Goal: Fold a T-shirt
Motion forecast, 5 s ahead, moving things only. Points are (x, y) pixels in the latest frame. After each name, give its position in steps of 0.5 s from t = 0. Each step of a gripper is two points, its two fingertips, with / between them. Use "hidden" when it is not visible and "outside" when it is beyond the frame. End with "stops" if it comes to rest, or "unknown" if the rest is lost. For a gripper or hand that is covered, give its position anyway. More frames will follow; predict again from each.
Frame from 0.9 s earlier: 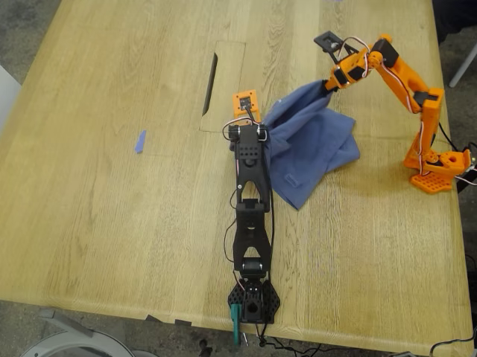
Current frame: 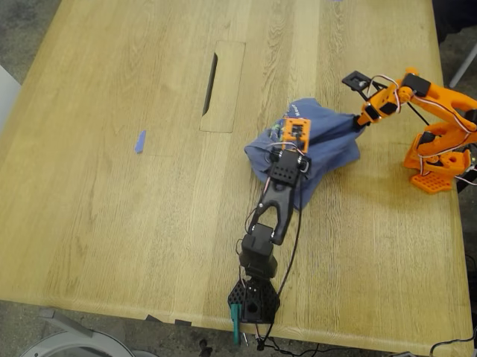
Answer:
blue T-shirt: (303, 149) (313, 153) (315, 156) (319, 162) stops
left gripper: (289, 155)/(294, 156) (310, 186)/(315, 188) (309, 202)/(314, 204) (306, 216)/(311, 218) (303, 219)/(312, 224) (275, 210)/(318, 231) (271, 194)/(315, 213) (272, 162)/(310, 177) (296, 160)/(304, 163) (294, 165)/(299, 167) (279, 169)/(284, 170)
right gripper: (354, 120)/(356, 125) (367, 135)/(369, 139) (370, 140)/(372, 144) (371, 137)/(373, 141) (374, 138)/(376, 143) (366, 137)/(376, 141) (371, 129)/(380, 132) (342, 126)/(348, 130) (327, 134)/(330, 138) (328, 147)/(330, 152) (348, 142)/(350, 146)

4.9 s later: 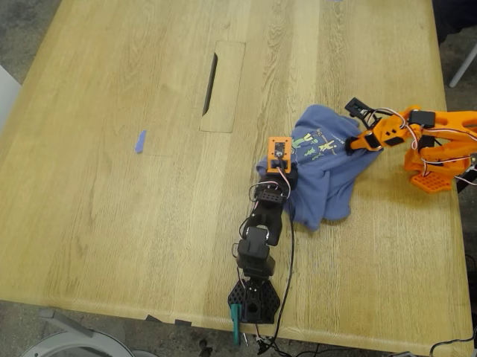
left gripper: (279, 170)/(285, 170) (278, 169)/(283, 169) (284, 165)/(289, 166) (303, 163)/(309, 165) (296, 161)/(301, 162) (278, 163)/(283, 164) (253, 169)/(258, 169) (224, 187)/(228, 185) (202, 235)/(205, 231) (192, 272)/(193, 267) (195, 282)/(195, 277)
right gripper: (347, 144)/(349, 149) (352, 133)/(354, 137) (347, 122)/(349, 126) (328, 135)/(330, 140) (324, 146)/(327, 150) (343, 147)/(345, 151) (364, 142)/(366, 147) (386, 127)/(388, 131) (413, 121)/(415, 124) (428, 123)/(432, 125) (435, 125)/(439, 127)

